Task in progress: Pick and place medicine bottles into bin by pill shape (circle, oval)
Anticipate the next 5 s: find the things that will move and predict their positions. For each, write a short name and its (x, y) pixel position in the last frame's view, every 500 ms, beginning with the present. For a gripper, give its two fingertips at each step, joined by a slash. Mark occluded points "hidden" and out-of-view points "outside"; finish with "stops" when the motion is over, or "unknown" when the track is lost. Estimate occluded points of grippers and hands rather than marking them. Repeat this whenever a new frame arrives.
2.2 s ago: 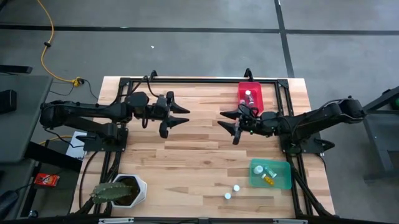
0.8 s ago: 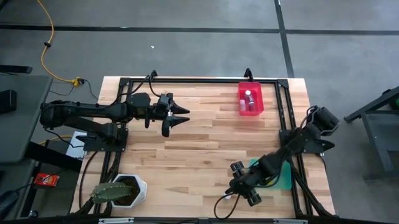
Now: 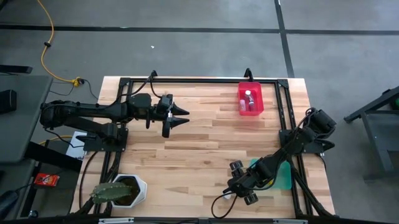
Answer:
white-capped medicine bottle: hidden hidden hidden hidden hidden hidden hidden (229, 114) (233, 104) (240, 92) hidden
robot's left gripper: (189, 114)/(189, 120) (189, 114)/(189, 120) (189, 114)/(189, 120) (189, 114)/(189, 120) (189, 114)/(189, 120) (189, 114)/(189, 120) (189, 110)/(189, 116) (189, 103)/(190, 109) stops
robot's right gripper: (237, 191)/(233, 183) (237, 190)/(234, 184) (237, 190)/(235, 183) (236, 188)/(235, 181) (236, 187)/(234, 181) (245, 175)/(244, 170) (238, 136)/(240, 133) (233, 115)/(233, 111) (233, 111)/(234, 107) (250, 99)/(253, 97) (248, 102)/(251, 100)

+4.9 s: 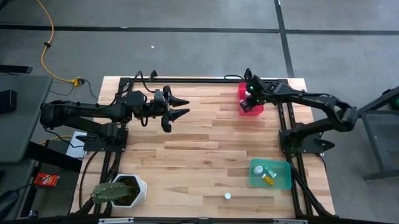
white-capped medicine bottle: (228, 195) (228, 195) (228, 195) (228, 195) (228, 195) (228, 195) (228, 195) hidden hidden hidden (227, 146)
robot's right gripper: (248, 102)/(251, 100) (245, 102)/(251, 98) (232, 103)/(237, 98) (228, 121)/(228, 113) (228, 121)/(228, 112) (225, 142)/(226, 133) (231, 190)/(227, 178) (230, 203)/(226, 192) (229, 201)/(225, 190) (228, 198)/(226, 193) (238, 167)/(237, 163)

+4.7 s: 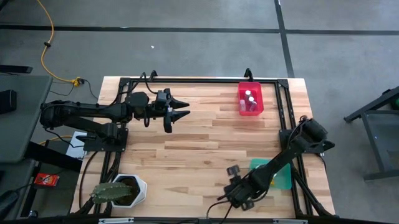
white-capped medicine bottle: hidden (227, 146) (217, 118) (219, 112) (232, 101) (248, 97) (250, 100) (252, 104) (253, 106) hidden (253, 106)
robot's left gripper: (189, 105)/(190, 112) (189, 105)/(190, 112) (190, 108)/(190, 114) (190, 110)/(190, 117) (190, 110)/(190, 117) (190, 110)/(190, 117) (190, 110)/(190, 117) (189, 109)/(189, 115) (182, 95)/(182, 101) (182, 109)/(182, 112) (165, 121)/(165, 121)
robot's right gripper: (233, 192)/(231, 188) (229, 151)/(230, 147) (221, 120)/(221, 116) (221, 118)/(221, 115) (237, 98)/(238, 95) (250, 103)/(253, 101) (249, 104)/(253, 102) (242, 94)/(248, 90) (243, 100)/(244, 93) (243, 105)/(243, 104) (243, 109)/(243, 109)

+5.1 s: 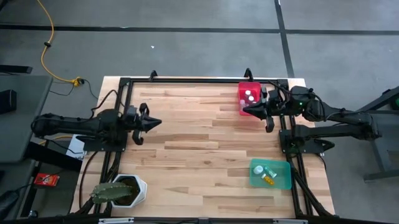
robot's left gripper: (162, 122)/(162, 122) (160, 125)/(160, 125) (160, 126)/(160, 126) (160, 125)/(160, 125) (159, 129)/(159, 129) stops
robot's right gripper: (243, 110)/(243, 109) (245, 114)/(245, 114) (256, 123)/(256, 123) (254, 129)/(254, 129) (250, 129)/(250, 129) stops

